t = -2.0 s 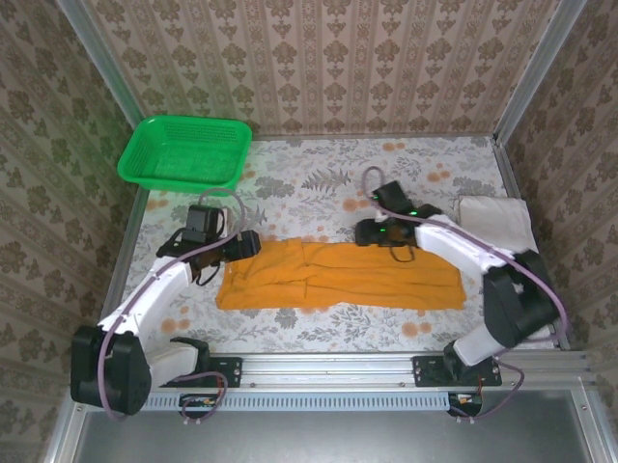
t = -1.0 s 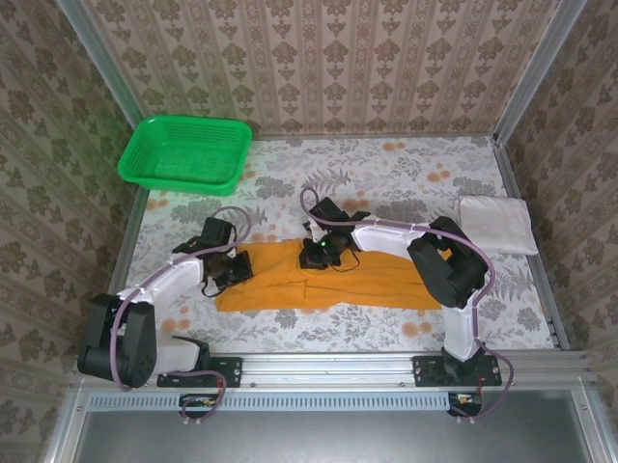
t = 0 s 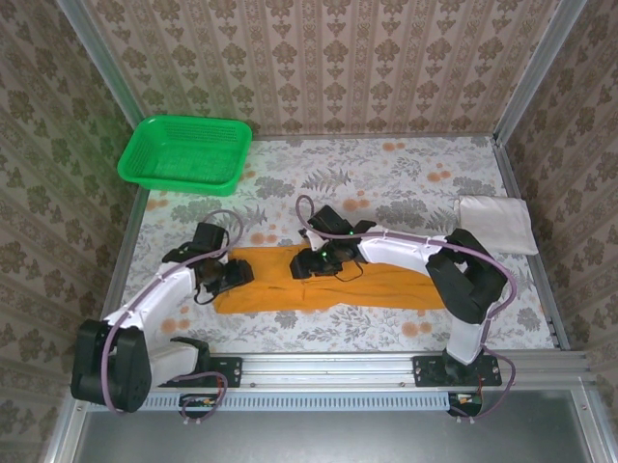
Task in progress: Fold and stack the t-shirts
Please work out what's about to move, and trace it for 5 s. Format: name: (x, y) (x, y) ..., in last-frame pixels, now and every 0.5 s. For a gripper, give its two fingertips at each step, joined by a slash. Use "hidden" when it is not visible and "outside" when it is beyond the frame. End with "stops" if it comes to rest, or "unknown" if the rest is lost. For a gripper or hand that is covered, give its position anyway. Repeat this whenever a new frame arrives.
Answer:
orange t-shirt: (339, 278) (342, 276) (357, 266) (367, 250) (357, 234) (349, 235) (342, 237) (337, 237) (337, 237) (344, 231) (353, 222)
robot's left gripper: (231, 284)/(248, 278) (242, 290)/(252, 285) (260, 252)/(268, 249) (285, 194)/(293, 192) (292, 169)/(300, 166) (281, 174)/(306, 166) (261, 195)/(289, 187) (248, 208)/(277, 198) (271, 251)/(300, 245) (273, 253)/(303, 247) (277, 245)/(305, 241)
robot's right gripper: (294, 275)/(309, 274) (271, 258)/(285, 256) (308, 232)/(317, 233) (350, 202)/(363, 206) (362, 218)/(380, 221) (368, 248)/(386, 249) (346, 286)/(363, 285) (326, 265)/(343, 263) (313, 177)/(327, 180) (327, 169)/(340, 177) (343, 160)/(361, 168)

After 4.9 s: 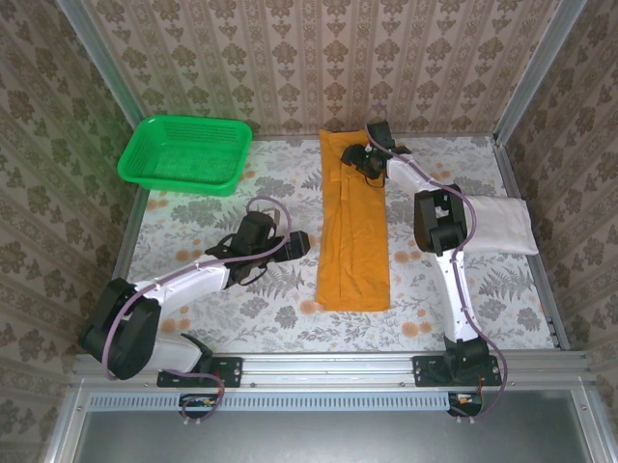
orange t-shirt: (353, 222) (353, 222) (353, 222) (353, 222) (353, 222) (354, 223) (354, 213) (353, 203) (352, 198) stops
robot's left gripper: (276, 247)/(304, 241) (263, 223)/(293, 228) (257, 230)/(280, 259) (268, 258)/(280, 291) (269, 258)/(281, 293) (269, 259)/(280, 293) (271, 258)/(282, 292) stops
robot's right gripper: (345, 160)/(360, 168) (346, 183)/(372, 181) (344, 258)/(363, 231) (347, 310)/(349, 284) (349, 311)/(348, 298) (352, 304)/(352, 304) (356, 262)/(356, 262) (351, 214)/(351, 214) (349, 195)/(349, 195) (350, 195)/(350, 195) (350, 195)/(352, 183)

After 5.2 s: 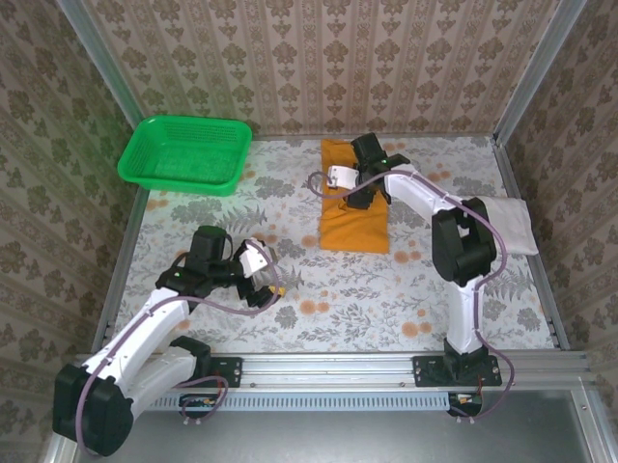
robot's right gripper: (352, 200)/(355, 179) (343, 211)/(347, 189) (335, 186)/(341, 165) (350, 198)/(363, 179) (338, 182)/(354, 167) (367, 187)/(383, 180) (380, 200)/(394, 199) (374, 197)/(396, 189) (346, 256)/(353, 230) (347, 260)/(350, 241) (351, 246)/(351, 244)

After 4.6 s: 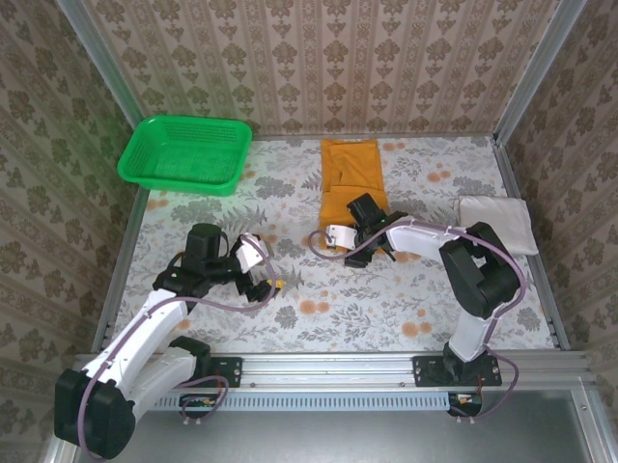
orange t-shirt: (352, 197) (354, 208) (355, 225) (356, 239) (358, 241) (359, 236) (357, 227) (357, 221) (355, 217) (354, 213) (353, 211)
robot's left gripper: (269, 248)/(282, 281) (269, 248)/(282, 281) (271, 244)/(286, 275) (283, 234)/(308, 235) (318, 234)/(323, 232) stops
robot's right gripper: (348, 259)/(351, 240) (351, 244)/(351, 244) (352, 279)/(352, 279) (361, 288)/(361, 288) (364, 287)/(364, 286) (366, 284)/(366, 283) (360, 233)/(360, 233) (356, 199)/(356, 198) (352, 191)/(352, 191) (347, 185)/(347, 184) (349, 192)/(367, 168)

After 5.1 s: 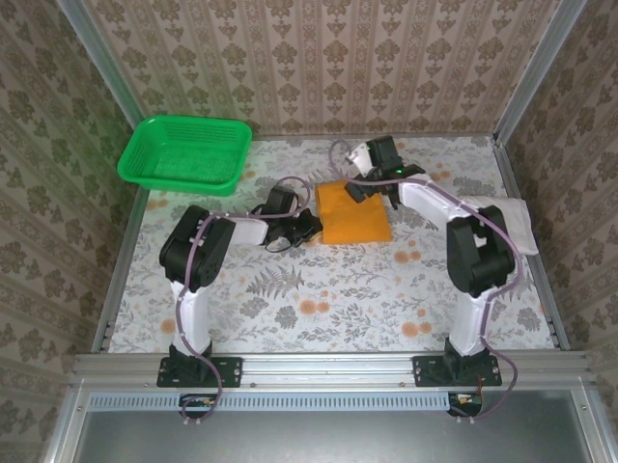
orange t-shirt: (353, 211) (353, 211) (353, 211) (353, 211) (354, 211) (352, 212) (358, 213) (399, 214) (454, 214) (476, 204) (486, 202)
robot's left gripper: (321, 232)/(321, 231) (299, 223)/(317, 213) (316, 214)/(319, 213) (313, 216)/(329, 209) (319, 219)/(337, 210) (329, 220)/(334, 218) (323, 220)/(346, 208) (309, 221)/(335, 219) (324, 207)/(349, 217) stops
robot's right gripper: (355, 186)/(379, 166) (374, 184)/(393, 188) (375, 192)/(382, 195) (378, 197)/(400, 206) (365, 205)/(381, 213) (353, 204)/(366, 211) (360, 211)/(361, 212) (403, 206)/(405, 206) (459, 206)/(461, 205) (480, 193)/(482, 193) (495, 191)/(497, 191)

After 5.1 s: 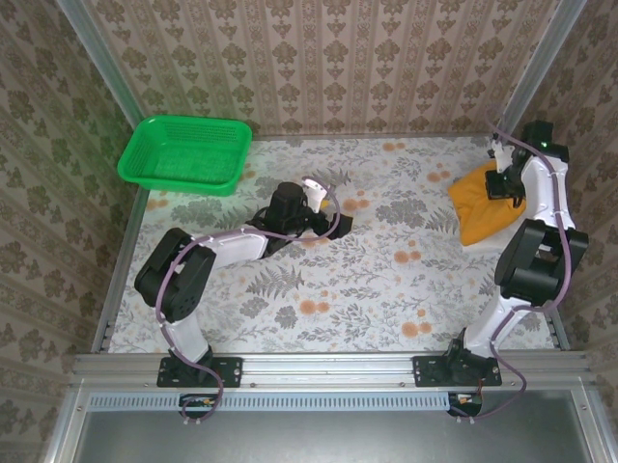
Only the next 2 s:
orange t-shirt: (488, 202) (493, 213) (502, 219) stops
robot's left gripper: (329, 203)/(352, 218) (324, 210)/(347, 224) (318, 206)/(343, 220) (281, 201)/(310, 214) (196, 210)/(231, 213)
robot's right gripper: (493, 193)/(495, 193) (499, 204)/(501, 204) (499, 196)/(535, 192) (467, 203)/(497, 209) (442, 191)/(475, 197)

